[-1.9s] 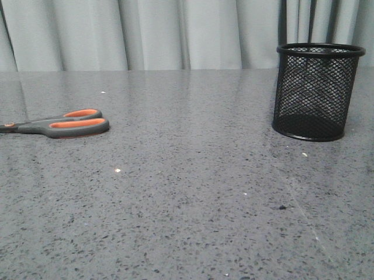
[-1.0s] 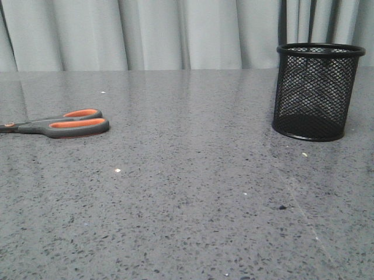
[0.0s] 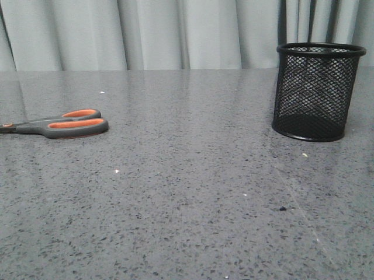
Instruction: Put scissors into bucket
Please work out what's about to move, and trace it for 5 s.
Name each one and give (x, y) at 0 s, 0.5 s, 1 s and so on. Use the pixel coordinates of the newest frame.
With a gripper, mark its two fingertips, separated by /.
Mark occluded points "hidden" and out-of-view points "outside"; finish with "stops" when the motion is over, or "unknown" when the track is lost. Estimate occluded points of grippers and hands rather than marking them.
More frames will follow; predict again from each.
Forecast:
grey and orange scissors: (51, 125) (51, 125) (51, 125) (51, 125) (51, 125) (51, 126) (50, 127) (62, 16) hidden hidden hidden
robot's left gripper: outside outside outside (18, 110)/(3, 125) (33, 118)/(18, 133) (29, 127)/(19, 136) (26, 124)/(17, 132) (52, 20)/(49, 27) outside outside outside

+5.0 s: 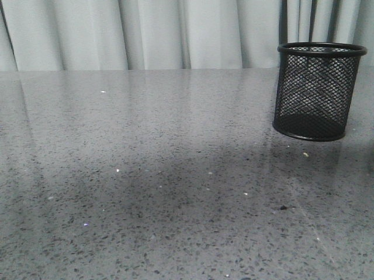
grey and orange scissors: hidden hidden hidden (316, 10) (320, 31) (321, 43) (338, 56) (342, 59) stops

